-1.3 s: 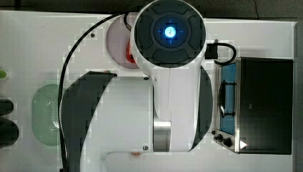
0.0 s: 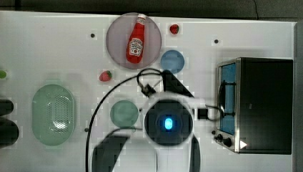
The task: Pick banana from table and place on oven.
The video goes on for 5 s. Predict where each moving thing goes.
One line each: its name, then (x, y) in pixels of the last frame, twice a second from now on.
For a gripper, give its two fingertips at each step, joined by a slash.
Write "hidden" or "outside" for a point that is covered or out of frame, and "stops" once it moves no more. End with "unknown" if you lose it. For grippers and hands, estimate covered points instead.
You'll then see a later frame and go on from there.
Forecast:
peeled yellow banana: hidden hidden hidden hidden hidden hidden hidden (180, 76) (219, 73) (261, 85) (269, 98)
gripper: (172, 115)/(152, 95) (169, 108)/(154, 92) (164, 108)/(151, 93) (163, 115)/(150, 102) (161, 109)/(154, 101) (161, 102)/(155, 95) (165, 100)/(157, 91) (175, 94)/(165, 83) (212, 95)/(204, 83) (260, 102)/(252, 94) (277, 118)/(268, 111)

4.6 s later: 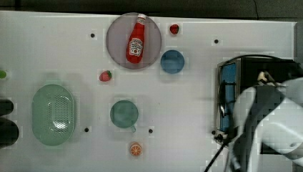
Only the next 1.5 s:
peeled yellow banana: (266, 86) (269, 99) hidden hidden
gripper: (266, 104)/(258, 96) (276, 119)/(267, 111) (281, 108)/(260, 93) (285, 106)/(260, 89)

